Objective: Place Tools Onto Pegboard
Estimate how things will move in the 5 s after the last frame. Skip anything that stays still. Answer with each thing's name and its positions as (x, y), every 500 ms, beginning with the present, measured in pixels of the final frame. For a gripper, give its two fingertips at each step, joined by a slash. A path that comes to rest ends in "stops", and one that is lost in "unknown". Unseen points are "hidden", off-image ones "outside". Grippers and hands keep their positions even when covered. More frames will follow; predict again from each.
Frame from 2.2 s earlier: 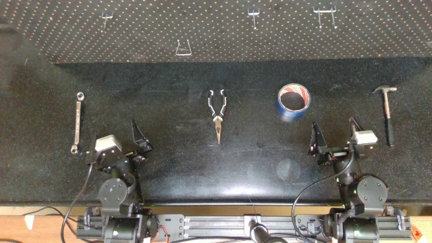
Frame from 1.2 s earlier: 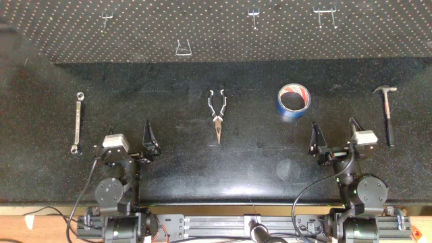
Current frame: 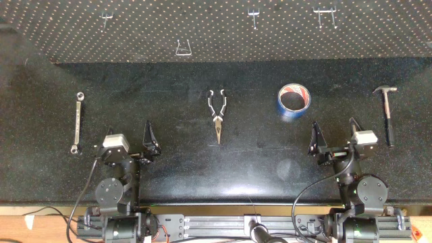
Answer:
robot's left gripper: (113, 126)/(148, 121) (113, 126)/(148, 121) (116, 125)/(150, 122) (72, 113)/(109, 101) (17, 150)/(56, 138) (55, 131)/(87, 127) (60, 131)/(90, 126) (61, 126)/(92, 122) (61, 123)/(91, 118) (65, 121)/(94, 115) (68, 122)/(96, 119)

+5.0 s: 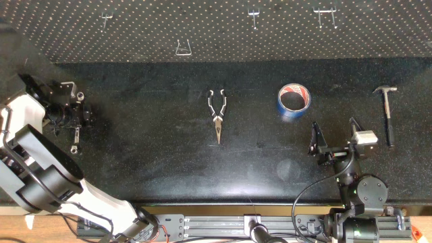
silver ring wrench: (78, 123) (78, 122) (79, 98) (81, 75) (93, 75) (106, 79) (109, 73) (111, 69) (111, 68) (111, 67) (113, 59)
robot's left gripper: (68, 122)/(96, 119) (81, 119)/(81, 119) (77, 114)/(77, 114) (75, 80)/(76, 80) (111, 86)/(111, 86) (110, 77)/(110, 77) (113, 67)/(114, 67) (112, 64)/(112, 64) (109, 64)/(110, 64) (112, 65)/(112, 65) (113, 59)/(113, 59)

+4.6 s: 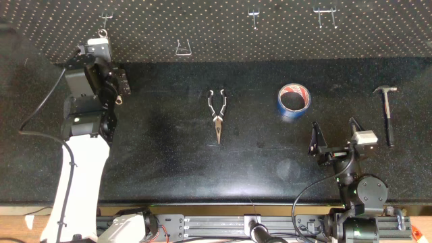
silver ring wrench: (111, 67) (114, 57) (116, 48) (119, 40) stops
robot's left gripper: (112, 64)/(113, 64) (113, 56)/(113, 56) (115, 52)/(115, 52) (97, 53)/(133, 50) (83, 73)/(123, 68) (102, 91)/(140, 84) (182, 123)/(214, 118) (198, 109)/(229, 106) (197, 109)/(228, 107) (202, 105)/(233, 104) (203, 106)/(233, 105)

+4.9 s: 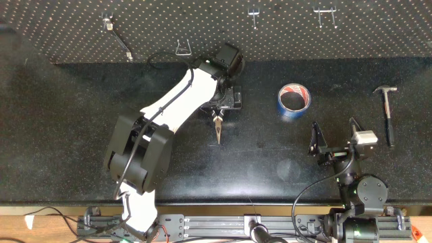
black and white needle-nose pliers: (217, 113) (217, 113) (217, 113) (217, 113) (217, 113) (217, 113) (217, 113) (217, 113) (217, 113) (217, 113) (206, 111)
robot's left gripper: (203, 106)/(233, 105) (200, 105)/(230, 103) (202, 104)/(232, 101) (202, 104)/(232, 101) (202, 105)/(232, 102) (201, 106)/(231, 102) (200, 105)/(230, 102) (201, 106)/(229, 103) (207, 105)/(223, 103) (207, 105)/(223, 103) (202, 107)/(219, 106)

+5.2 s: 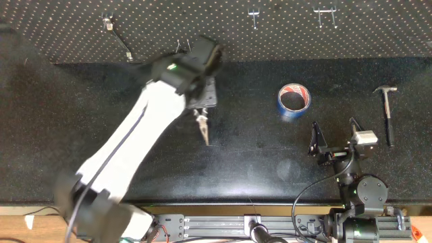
black and white needle-nose pliers: (198, 109) (156, 107) (162, 87) (167, 67) (173, 47) (171, 44) (170, 43) (173, 44) (176, 45) (179, 45) (181, 45)
robot's left gripper: (189, 100)/(207, 98) (142, 105)/(161, 99) (130, 87)/(152, 84) (152, 67)/(172, 64) (163, 35)/(184, 33) (158, 33)/(178, 31) (159, 33)/(180, 31) (164, 34)/(184, 33) (167, 37)/(186, 36) (167, 39)/(186, 38) (162, 37)/(192, 35)

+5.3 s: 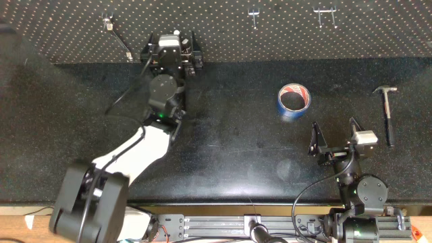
robot's left gripper: (156, 35)/(193, 33) (126, 50)/(167, 47) (118, 103)/(157, 104) (118, 115)/(155, 115) (120, 124)/(155, 123) (126, 123)/(161, 124) (122, 124)/(157, 124) stops
robot's right gripper: (316, 123)/(350, 120) (316, 123)/(350, 120) (316, 123)/(350, 120) (316, 123)/(350, 120) (316, 123)/(350, 120) (316, 123)/(350, 120) (316, 123)/(350, 120) (316, 123)/(350, 120) (317, 123)/(351, 120) (323, 98)/(361, 93) (305, 94)/(348, 66)

